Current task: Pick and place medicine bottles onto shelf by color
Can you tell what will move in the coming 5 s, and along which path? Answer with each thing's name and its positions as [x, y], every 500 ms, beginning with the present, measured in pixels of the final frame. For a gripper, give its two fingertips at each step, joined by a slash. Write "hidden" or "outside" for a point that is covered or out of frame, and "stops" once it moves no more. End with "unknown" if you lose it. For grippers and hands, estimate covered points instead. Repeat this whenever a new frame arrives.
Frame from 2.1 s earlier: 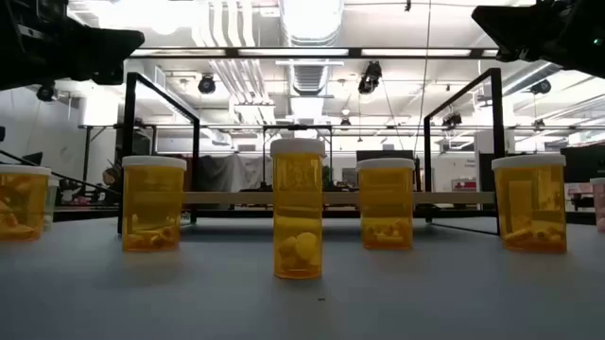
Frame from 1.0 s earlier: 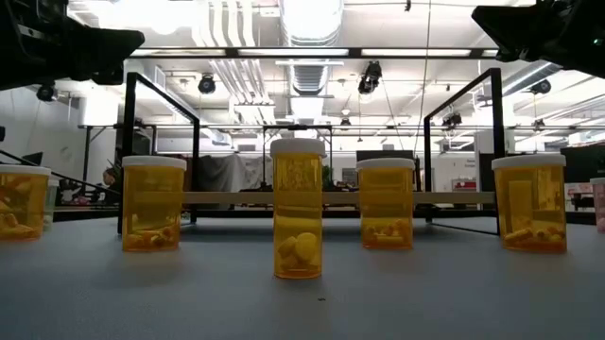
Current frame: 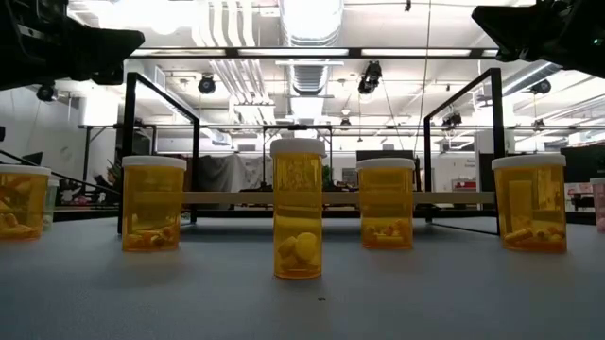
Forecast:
robot's left gripper: [146, 51]/[146, 50] [138, 13]/[137, 13] outside outside outside outside outside outside [381, 60]/[381, 60] [383, 113]/[403, 100] [370, 161]/[394, 151]
robot's right gripper: [466, 28]/[464, 28] [456, 32]/[455, 35] outside outside outside outside outside outside outside outside outside

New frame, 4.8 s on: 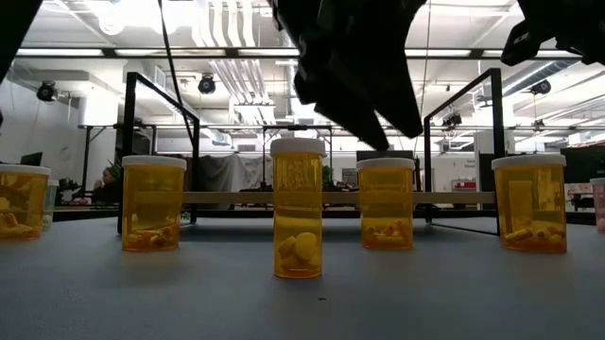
wide amber pill bottle: [386, 203] [386, 203] [386, 203] [386, 194] [351, 153] [283, 125] [257, 155] [256, 159] [258, 166] stops
robot's left gripper: [379, 145]/[404, 130] [373, 162]/[397, 153] [375, 181]/[399, 172] [377, 180]/[394, 174] [362, 112]/[379, 97] [265, 117]/[287, 114] [249, 145]/[270, 147] [249, 147]/[270, 149] [248, 147]/[269, 149] [247, 142]/[277, 142] [264, 117]/[278, 113]

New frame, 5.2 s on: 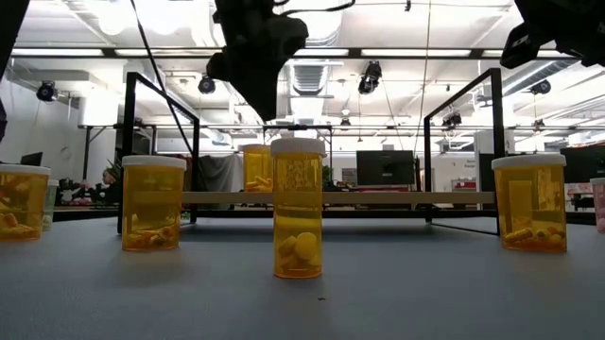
wide amber pill bottle: [258, 168] [257, 168] [247, 170] [234, 172] [232, 172] [228, 172] [223, 173] stops
robot's left gripper: [267, 120]/[269, 119] [264, 143]/[264, 143] [249, 149]/[249, 149] [236, 150]/[236, 150] [273, 131]/[273, 131] [254, 161]/[254, 161] [233, 168]/[233, 168] [240, 163]/[240, 163] [287, 119]/[287, 119] [338, 13]/[338, 13] [302, 0]/[302, 0]
robot's right gripper: outside outside/[507, 2] outside/[507, 2] outside/[507, 2] outside/[507, 2] [511, 0]/[506, 3] [511, 0]/[506, 3] [511, 1]/[506, 4] [509, 9]/[504, 12] [510, 3]/[506, 6] outside

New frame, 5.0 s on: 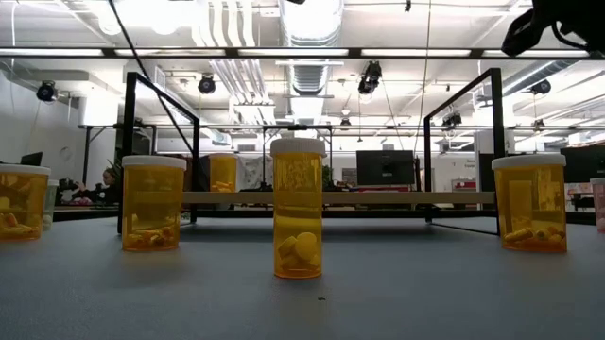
robot's left gripper: [302, 0]/[302, 0] outside outside outside outside outside outside outside outside outside outside

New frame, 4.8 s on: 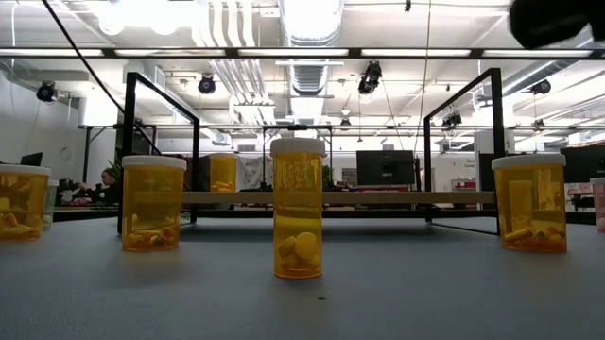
Tums bottle with blue lid: hidden [498, 4] [402, 22] [399, 98] [400, 134] [399, 147] [399, 149] [397, 152] stops
robot's right gripper: outside outside outside/[376, 9] [380, 94]/[380, 107] [383, 129]/[380, 137] [384, 140]/[379, 145] [386, 139]/[380, 146] [376, 112]/[371, 123] outside/[355, 11] outside outside

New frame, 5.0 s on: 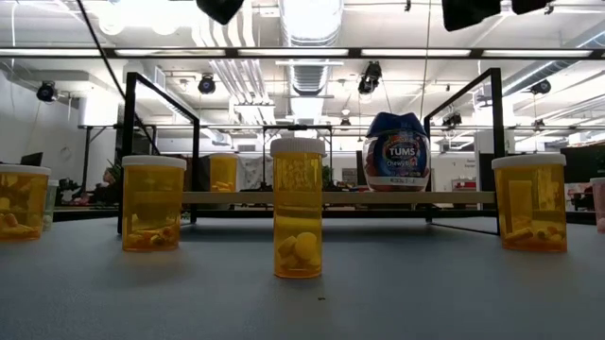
slim amber pill bottle: [298, 208] [298, 208] [299, 207] [300, 206] [305, 198] [302, 139] [298, 148] [290, 162] [286, 168] stops
robot's left gripper: outside [310, 58]/[298, 28] [306, 147]/[286, 122] [299, 164]/[285, 154] [302, 156]/[293, 148] [301, 103]/[301, 99] [298, 135]/[302, 135] [287, 149]/[293, 149] [282, 152]/[289, 152] stops

